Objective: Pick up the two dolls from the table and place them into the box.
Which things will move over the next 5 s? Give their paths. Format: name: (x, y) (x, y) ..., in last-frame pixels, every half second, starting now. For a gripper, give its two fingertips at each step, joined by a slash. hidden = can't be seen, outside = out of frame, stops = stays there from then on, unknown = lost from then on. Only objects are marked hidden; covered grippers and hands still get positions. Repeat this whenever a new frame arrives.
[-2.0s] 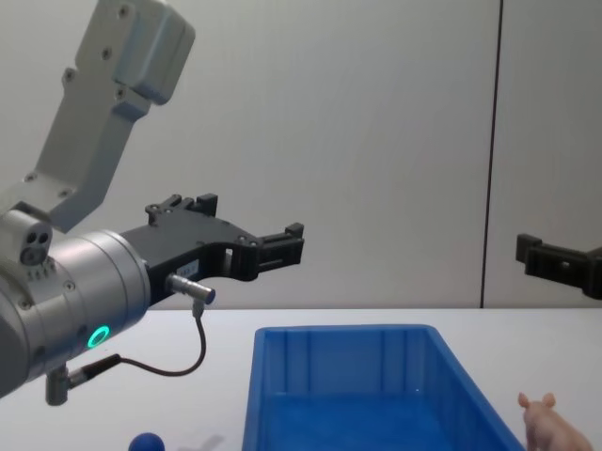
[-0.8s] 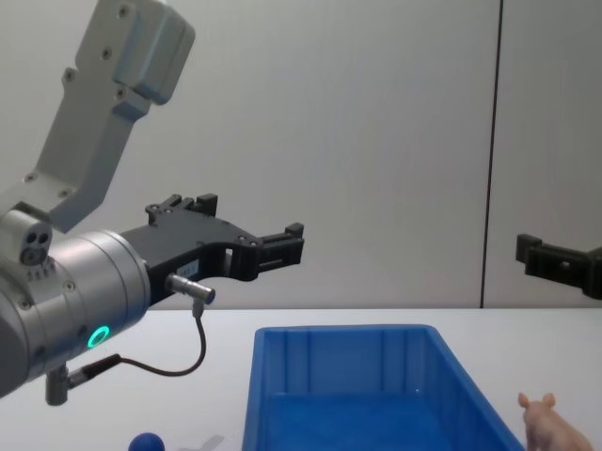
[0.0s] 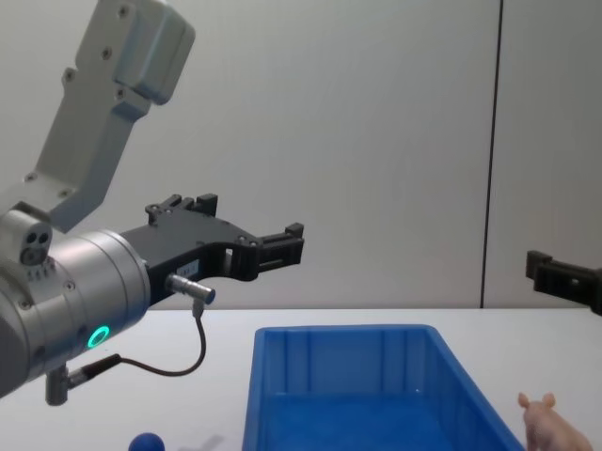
brown toy lion: hidden hidden hidden hidden hidden hidden hidden (587, 334) (514, 282) (433, 368) (399, 437)
right gripper: (535, 264)/(600, 252) (567, 262)/(600, 250) outside outside outside outside outside outside (506, 300)/(539, 290) (429, 295)/(474, 285) (415, 295)/(488, 283)

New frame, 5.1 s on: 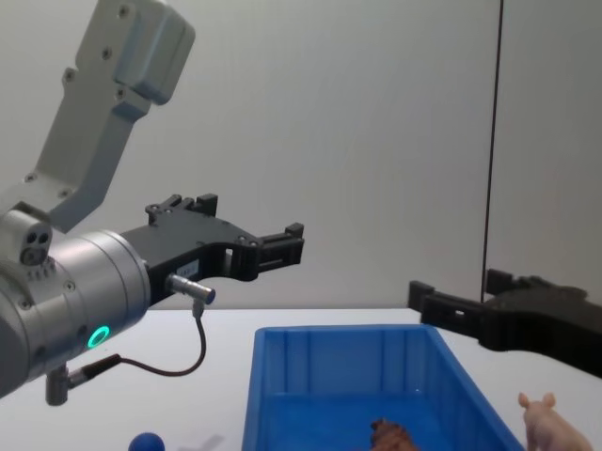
brown toy lion: (394, 448) (394, 448) (394, 448) (394, 448) (394, 448) (394, 448) (394, 448) (394, 448) (390, 449) (383, 449) (376, 449)
pink toy pig: (554, 433) (554, 433) (554, 433) (554, 433) (553, 433) (543, 420) (516, 371) (446, 377) (416, 386) (412, 397) (409, 408)
right gripper: (417, 295)/(496, 283) (484, 307)/(569, 297) (524, 357)/(600, 347) (541, 415)/(600, 406) (536, 441)/(598, 441) (538, 434)/(579, 427) (511, 369)/(551, 361) (443, 303)/(486, 295) (439, 275)/(490, 266) (479, 270)/(541, 262) (518, 266)/(592, 257)

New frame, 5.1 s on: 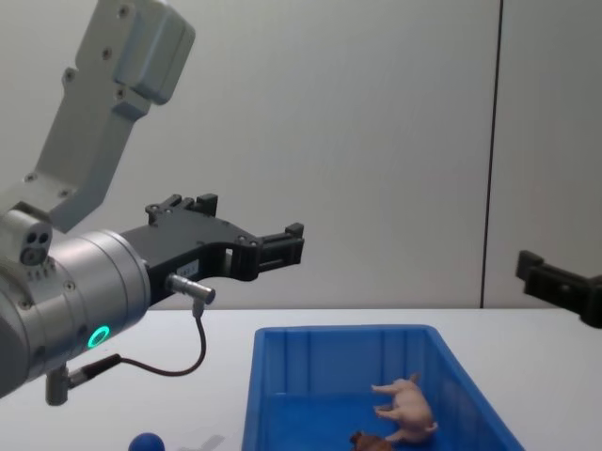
rounded blue toy: (150, 449) (150, 449) (150, 449) (150, 449) (150, 449) (150, 449) hidden (155, 449) (171, 411) (190, 332) (254, 273)
left gripper: (209, 204)/(295, 234) (186, 222)/(271, 251) (145, 261)/(230, 288) (113, 308)/(200, 333) (101, 352)/(187, 376) (97, 390)/(180, 413) (113, 420)/(178, 437) (135, 433)/(175, 443) (150, 391)/(181, 396) (165, 309)/(196, 313) (228, 247)/(258, 252)
right gripper: (526, 265)/(600, 256) (553, 265)/(600, 256) (563, 265)/(600, 256) stops

